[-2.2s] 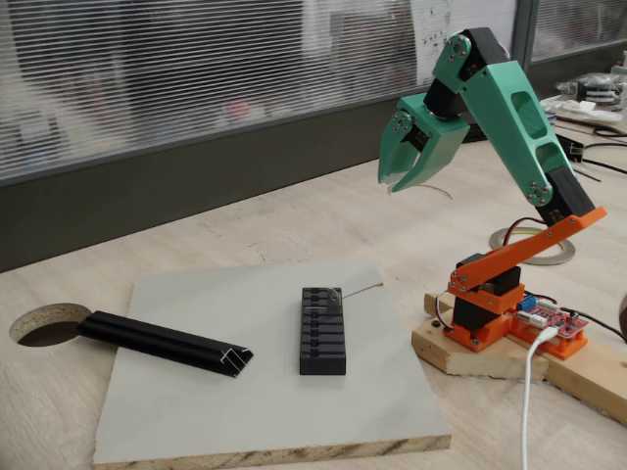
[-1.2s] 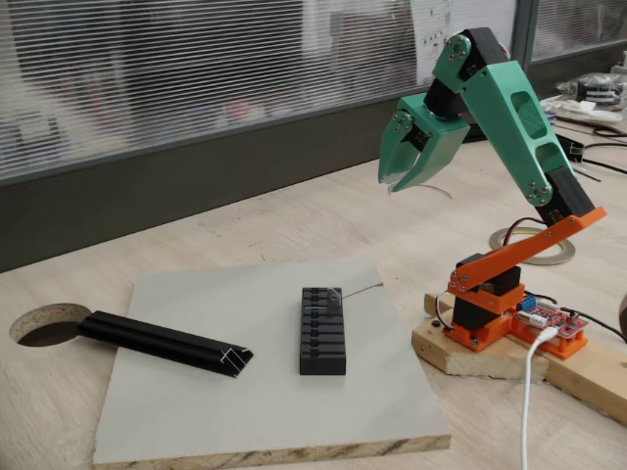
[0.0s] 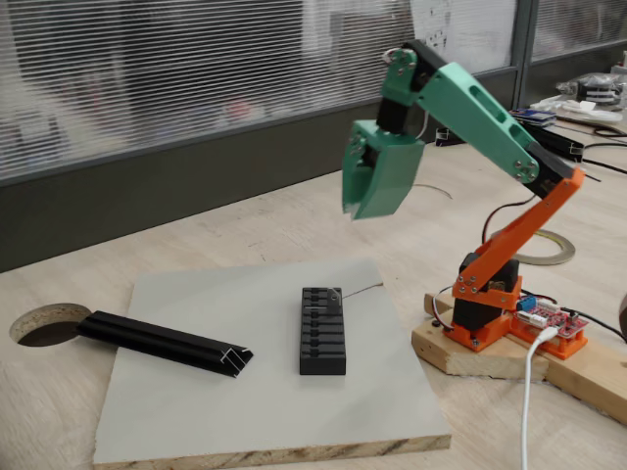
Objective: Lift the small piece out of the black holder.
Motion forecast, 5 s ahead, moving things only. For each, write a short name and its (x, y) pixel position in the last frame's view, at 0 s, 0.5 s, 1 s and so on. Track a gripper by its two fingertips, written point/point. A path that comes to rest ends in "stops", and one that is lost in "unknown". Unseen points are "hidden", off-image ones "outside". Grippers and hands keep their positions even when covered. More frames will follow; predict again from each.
gripper: (392, 237)/(388, 233) (386, 249)/(383, 245) (385, 250)/(384, 245) (393, 278)/(392, 273) (385, 297)/(384, 292) (379, 311)/(379, 306) (361, 309)/(361, 304) (379, 312)/(377, 298) (377, 298)/(376, 283) (373, 297)/(371, 283) (364, 305)/(362, 290)

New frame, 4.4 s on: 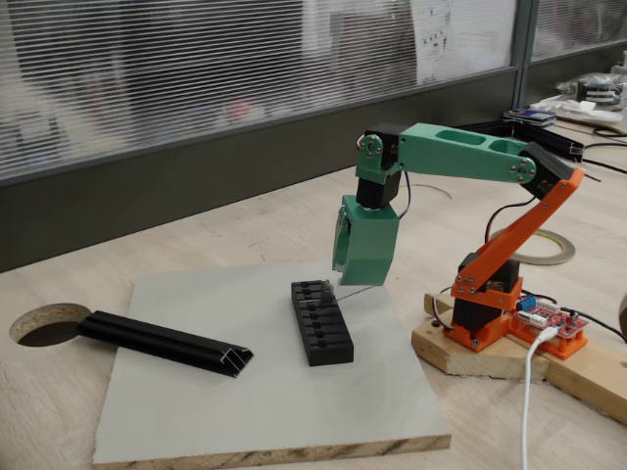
small metal bracket: (321, 296) (321, 296) (321, 296) (321, 296) (321, 296) (321, 296) (321, 296) (321, 296) (321, 296) (318, 294) (312, 277)
gripper: (373, 297)/(371, 282) (369, 302)/(367, 288) (363, 306)/(360, 292) (364, 307)/(361, 293) (353, 305)/(351, 290) (360, 313)/(358, 298) (360, 313)/(358, 298) (356, 309)/(354, 294) (356, 308)/(355, 298) (356, 306)/(355, 305) (341, 276)/(341, 274)

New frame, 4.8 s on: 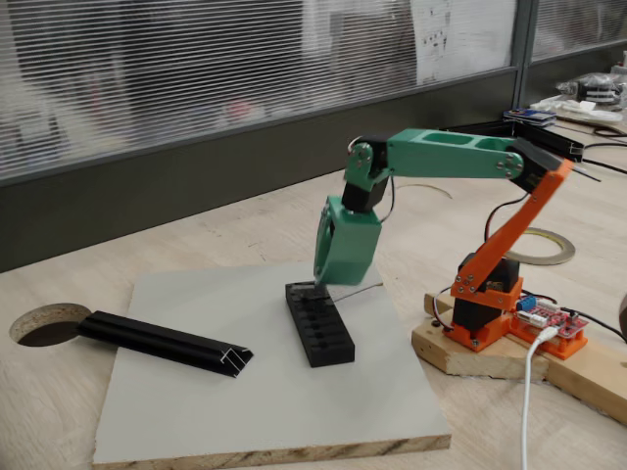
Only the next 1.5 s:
small metal bracket: (315, 293) (307, 253) (299, 212) (292, 180)
gripper: (348, 294)/(348, 292) (336, 249)/(336, 247) (322, 209)/(323, 207) (321, 200)/(321, 197)

